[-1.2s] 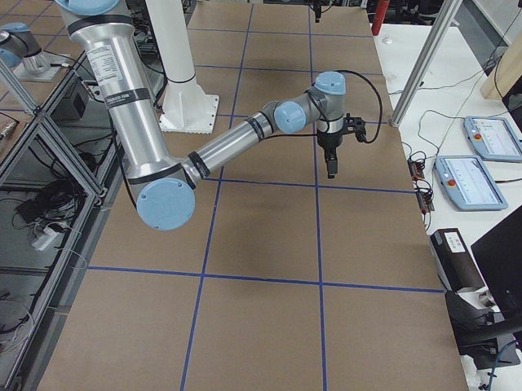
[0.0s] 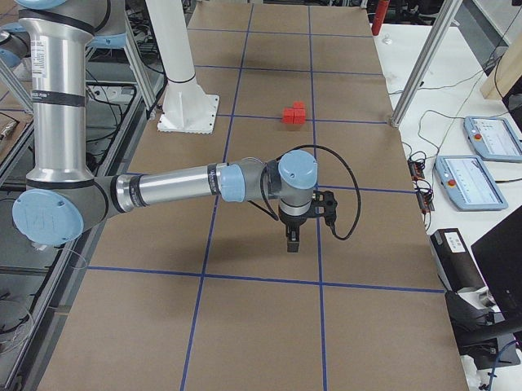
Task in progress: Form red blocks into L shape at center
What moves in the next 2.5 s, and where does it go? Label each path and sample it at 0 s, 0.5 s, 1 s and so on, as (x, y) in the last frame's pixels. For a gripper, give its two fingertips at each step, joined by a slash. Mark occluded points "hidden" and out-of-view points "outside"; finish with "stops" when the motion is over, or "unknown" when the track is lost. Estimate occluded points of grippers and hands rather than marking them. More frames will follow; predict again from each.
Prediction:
robot's right gripper: (290, 220)/(291, 247) (290, 220)/(291, 248) (290, 222)/(289, 249) (284, 229)/(285, 258) stops

